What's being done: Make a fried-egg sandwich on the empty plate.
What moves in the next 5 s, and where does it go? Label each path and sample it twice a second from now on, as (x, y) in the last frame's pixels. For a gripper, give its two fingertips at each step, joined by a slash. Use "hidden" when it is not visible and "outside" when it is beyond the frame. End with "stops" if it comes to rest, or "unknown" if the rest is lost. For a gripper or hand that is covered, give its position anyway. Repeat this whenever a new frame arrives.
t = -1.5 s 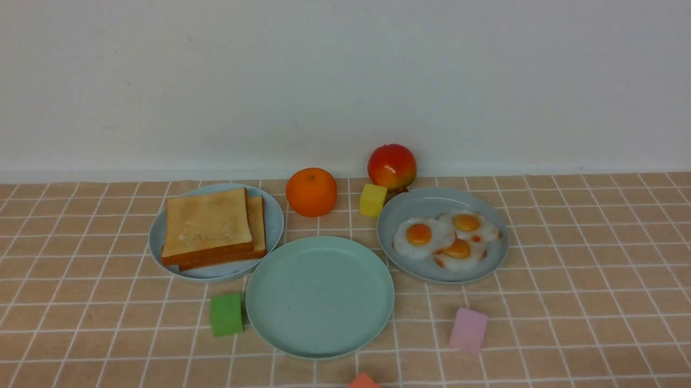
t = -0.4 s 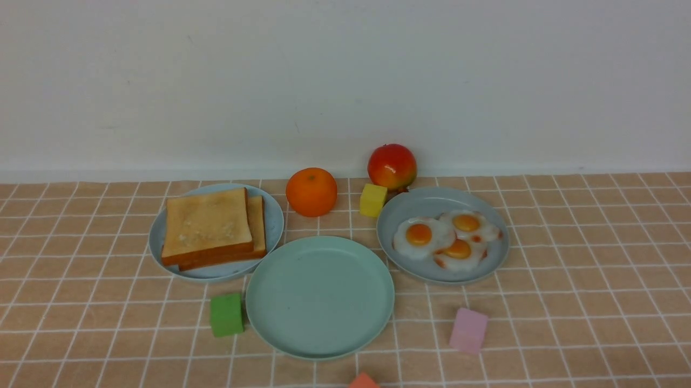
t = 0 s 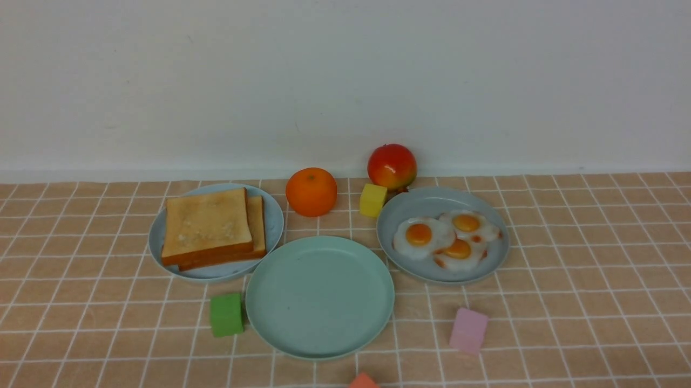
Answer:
toast slice: (207, 227) (207, 227) (207, 227) (207, 227) (207, 227) (207, 227) (207, 227) (207, 227) (210, 209) (232, 208) (311, 280)
robot's left gripper: outside outside outside outside outside (107, 235)/(115, 230) (145, 212)/(171, 203) (159, 242)/(186, 235) (172, 236)/(173, 236) (196, 190)/(197, 190) (269, 280)/(270, 279)
robot's right gripper: outside outside outside outside outside (602, 283)/(627, 286) (566, 310)/(589, 310) stops

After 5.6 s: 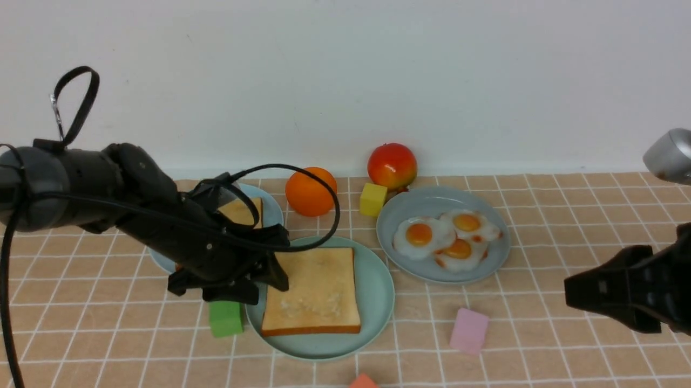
fried egg: (423, 237) (423, 237) (423, 237) (423, 237) (423, 237) (423, 237) (423, 239) (425, 242) (410, 229) (394, 216) (336, 236)
robot's left gripper: (260, 297)/(286, 286) (223, 203)/(252, 197) (273, 321)/(273, 321) (245, 342)/(245, 342) (242, 357)/(242, 357) (242, 357)/(243, 357) (241, 356)/(243, 358) (240, 357)/(243, 359) (239, 358)/(243, 361) (235, 363)/(241, 368) (238, 357)/(245, 362)
robot's right gripper: (566, 293)/(589, 293) (534, 199)/(556, 194) (477, 181)/(491, 170) (449, 187)/(458, 176) (431, 213)/(436, 198) (423, 207)/(431, 183) (422, 224)/(427, 207) (429, 228)/(429, 226) (425, 220)/(425, 220) (414, 200)/(414, 199) (327, 230)/(328, 230)

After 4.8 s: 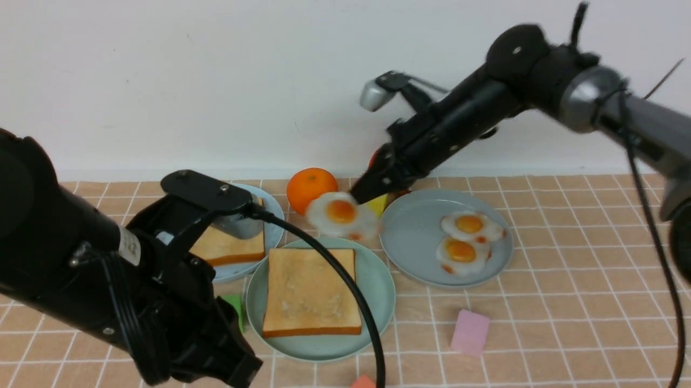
toast slice: (221, 234) (221, 234) (221, 234) (221, 234) (221, 234) (223, 235) (260, 175) (323, 289) stops
fried egg: (342, 217) (327, 266) (317, 295) (317, 295) (317, 295) (317, 295) (321, 296) hidden hidden hidden hidden
robot's left gripper: (238, 358)/(244, 362) (236, 360)/(243, 366) (247, 259)/(258, 261) (147, 205)/(159, 201) (168, 229)/(191, 219) (192, 240)/(198, 238) (217, 169)/(218, 169) (285, 283)/(286, 283) (281, 285)/(291, 281) (264, 275)/(287, 272) (250, 189)/(264, 187)
robot's right gripper: (353, 197)/(353, 197) (326, 261)/(334, 251) (405, 85)/(421, 70) (609, 84)/(609, 84) (624, 325)/(625, 324) (616, 326)/(616, 324) (608, 308)/(609, 305) (602, 303)/(604, 299) (604, 314)/(607, 308) (607, 310)/(611, 300) (656, 282)/(665, 278)

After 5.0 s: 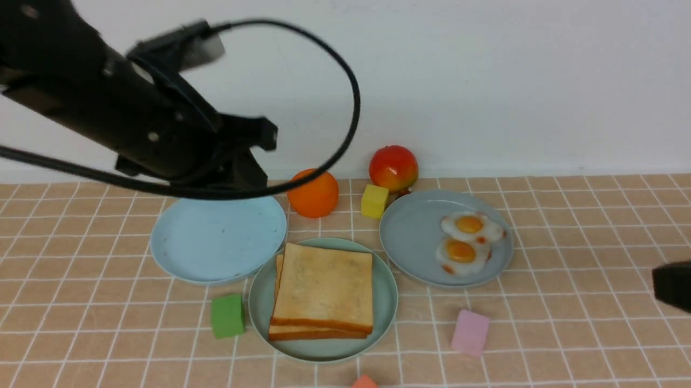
robot's left gripper: (250, 189)/(264, 187) (136, 316)/(136, 316) outside outside outside outside outside stops
robot's right gripper: (656, 282)/(665, 278) outside outside outside outside outside outside outside outside outside outside

